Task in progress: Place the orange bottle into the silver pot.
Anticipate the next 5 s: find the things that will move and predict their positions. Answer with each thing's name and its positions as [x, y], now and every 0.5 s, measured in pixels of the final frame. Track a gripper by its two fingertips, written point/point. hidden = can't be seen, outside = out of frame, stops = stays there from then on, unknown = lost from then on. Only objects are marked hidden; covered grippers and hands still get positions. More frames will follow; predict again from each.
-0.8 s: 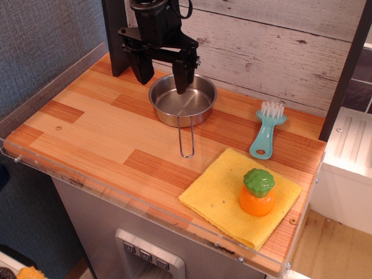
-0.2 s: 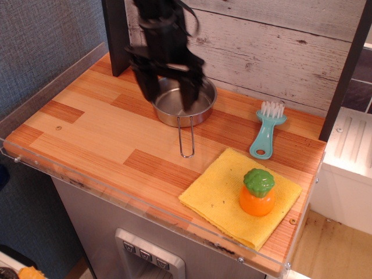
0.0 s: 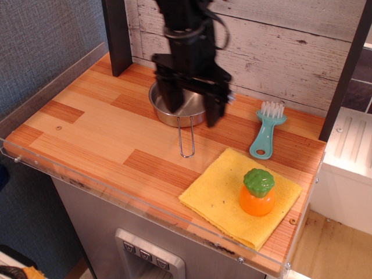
orange bottle with green cap: [257, 192] [257, 192] [258, 193] [260, 195] [236, 155] [205, 105] [199, 89] [195, 86] [193, 75] [188, 71] [176, 95]
silver pot with wire handle: [183, 102] [183, 102] [183, 102] [183, 102] [183, 102] [183, 102] [179, 111] [180, 118] stops
black robot gripper: [174, 111]/[213, 124] [205, 146]/[243, 170] [229, 172]/[263, 201] [241, 185]/[269, 209] [220, 150]/[246, 167] [190, 102]/[215, 112] [184, 87]/[208, 95] [180, 84]/[204, 92] [177, 74]/[201, 82] [171, 69]/[196, 77] [161, 92]/[185, 101]

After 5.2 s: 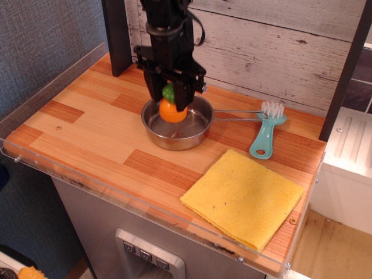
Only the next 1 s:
orange bottle with green cap: [173, 103] [181, 115] [181, 115]
black robot gripper: [158, 100]/[182, 109] [156, 99]/[189, 111] [159, 69]/[194, 80]

